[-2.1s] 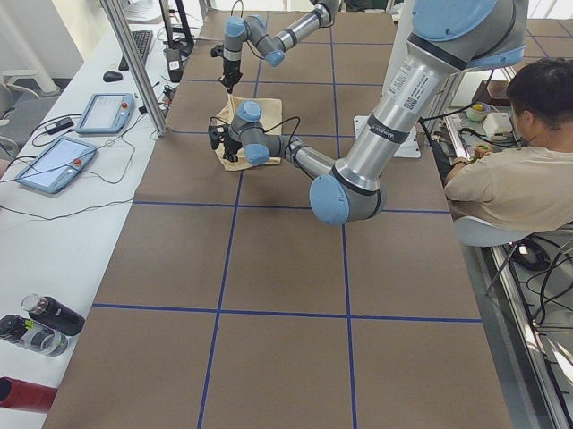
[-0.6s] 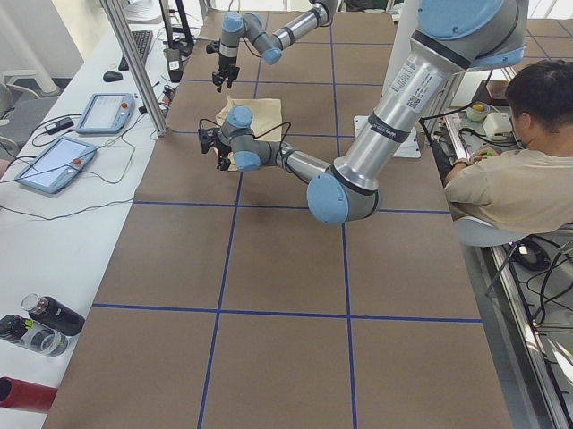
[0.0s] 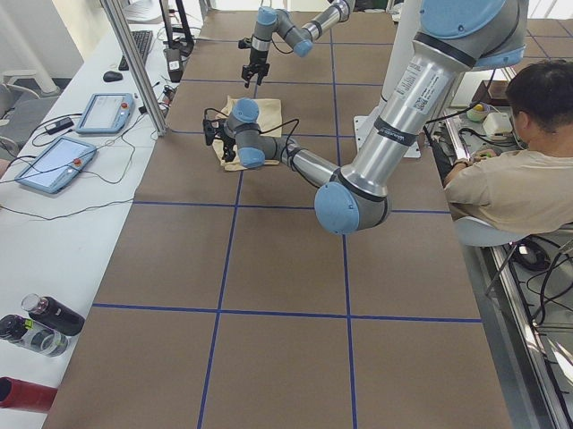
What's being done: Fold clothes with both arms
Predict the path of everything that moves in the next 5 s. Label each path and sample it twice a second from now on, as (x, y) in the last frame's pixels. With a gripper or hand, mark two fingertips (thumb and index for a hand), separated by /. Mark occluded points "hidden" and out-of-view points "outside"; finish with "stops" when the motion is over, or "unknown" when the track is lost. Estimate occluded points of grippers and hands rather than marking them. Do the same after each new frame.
pale yellow shirt: (250, 132) (250, 132) (250, 132) (250, 132) (251, 130) (267, 127) (294, 122) stops
human hand on the left: (462, 156)/(456, 156) (463, 156)/(456, 156) (463, 156)/(457, 156) (463, 156)/(457, 156) (463, 156)/(457, 156) (473, 140)/(469, 138) (499, 114)/(503, 105) (513, 115)/(521, 104) (517, 117)/(524, 106) (498, 130)/(501, 121) (467, 149)/(463, 144)
human hand on the right: (479, 156)/(474, 153) (493, 146)/(488, 141) (498, 141)/(494, 137) (497, 141)/(493, 137) (490, 137)/(485, 132) (487, 136)/(483, 130) (490, 136)/(486, 130) (492, 136)/(488, 130) (492, 137)/(488, 131) (490, 135)/(485, 129) (486, 132)/(481, 125)
robot's left gripper: (224, 158)/(220, 137) (225, 154)/(222, 133) (226, 152)/(222, 130) (226, 152)/(222, 130) (226, 152)/(223, 130) (228, 140)/(226, 118) (240, 131)/(238, 108) (271, 145)/(266, 124) (290, 156)/(285, 140) (288, 159)/(285, 146) (287, 159)/(284, 149)
robot's right gripper: (247, 87)/(258, 85) (262, 95)/(274, 94) (271, 102)/(282, 101) (274, 103)/(284, 102) (280, 102)/(281, 102) (300, 95)/(300, 95) (340, 102)/(341, 102) (326, 89)/(336, 88) (302, 76)/(316, 77) (296, 77)/(311, 78) (295, 79)/(309, 79)

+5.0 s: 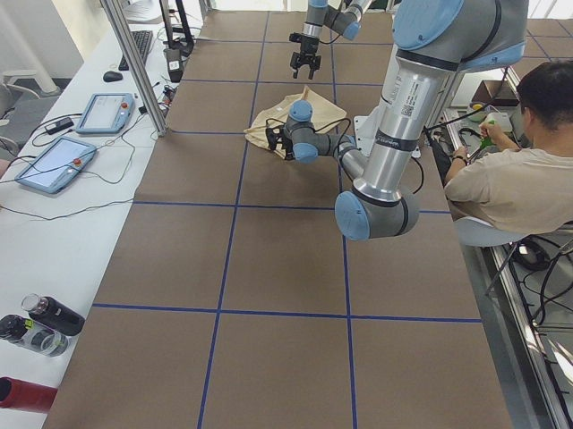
pale yellow shirt: (295, 122) (291, 124) (287, 127) (283, 130) (277, 132) stops
human hand on the left: (466, 150)/(461, 146) (462, 151)/(457, 146) (459, 151)/(452, 146) (455, 152)/(448, 146) (455, 151)/(449, 145) (457, 151)/(453, 145) stops
human hand on the right: (485, 132)/(481, 125) (477, 142)/(471, 136) (468, 151)/(460, 147) (460, 161)/(450, 158) stops
robot's left gripper: (287, 159)/(284, 149) (285, 158)/(283, 151) (271, 155)/(271, 154) (234, 147)/(234, 147) (220, 145)/(220, 140) (221, 145)/(221, 131) stops
robot's right gripper: (295, 79)/(309, 79) (295, 79)/(310, 79) (295, 78)/(309, 79) (287, 78)/(301, 80) (283, 88)/(297, 89) (291, 105)/(305, 105) (301, 113)/(315, 110) (304, 115)/(315, 112) (305, 116)/(315, 113) (305, 117)/(315, 114) (308, 118)/(311, 117)

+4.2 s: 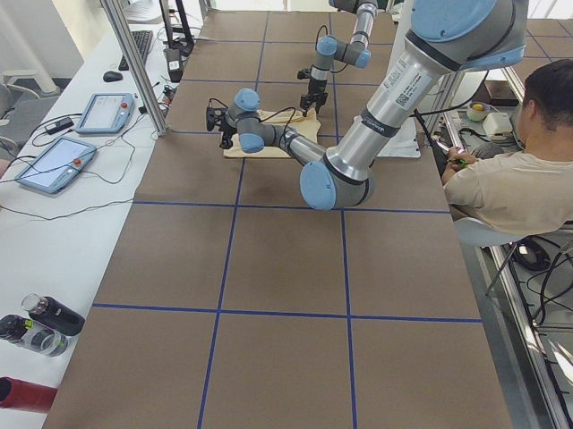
robot's left gripper: (222, 146)/(221, 131) (222, 146)/(221, 132) (222, 146)/(221, 131) (229, 147)/(228, 132) (259, 150)/(254, 135) (305, 153)/(298, 140) (320, 153)/(312, 142) (324, 153)/(318, 145) (324, 155)/(319, 148) (322, 151)/(321, 150) (326, 138)/(326, 138)
robot's right gripper: (305, 116)/(315, 113) (305, 117)/(315, 115) (309, 118)/(309, 118) (309, 114)/(309, 114) (311, 111)/(311, 111) (314, 110)/(314, 110) (314, 110)/(314, 110) (314, 110)/(314, 110) (314, 110)/(315, 110) (314, 110)/(315, 110) (322, 105)/(323, 105)

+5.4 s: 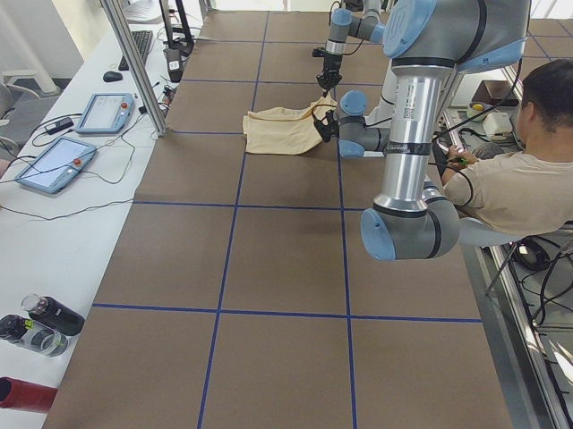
pale yellow shirt: (286, 129) (274, 129) (266, 130) stops
robot's left gripper: (331, 131)/(331, 131) (296, 130)/(296, 130) (263, 138)/(263, 138) (251, 140)/(251, 140) (245, 143)/(245, 143) (227, 154)/(224, 144) (221, 160)/(218, 148) (210, 183)/(213, 171) (198, 230)/(207, 216) (212, 273)/(227, 246) (227, 270)/(240, 243)
robot's right gripper: (324, 97)/(325, 97) (290, 97)/(291, 97) (266, 101)/(267, 101) (256, 106)/(256, 106) (248, 109)/(249, 109) (228, 104)/(239, 103) (221, 92)/(237, 89) (230, 62)/(240, 56) (246, 29)/(251, 24) (267, 24)/(268, 18) (273, 16)/(272, 10)

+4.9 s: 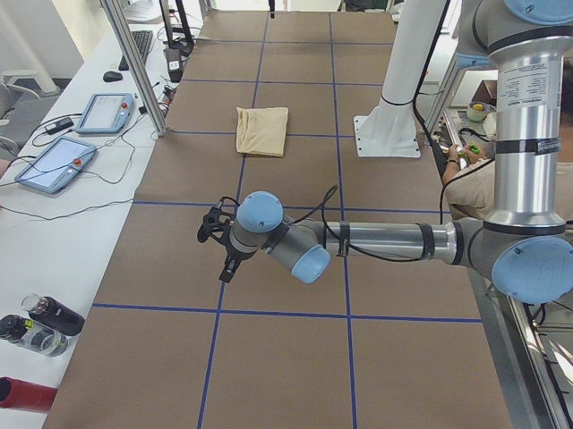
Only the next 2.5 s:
robot's left gripper: (226, 274)/(239, 246) (228, 264)/(243, 237) (218, 268)/(233, 242) (214, 266)/(228, 239) (228, 264)/(240, 237) (228, 260)/(241, 233)

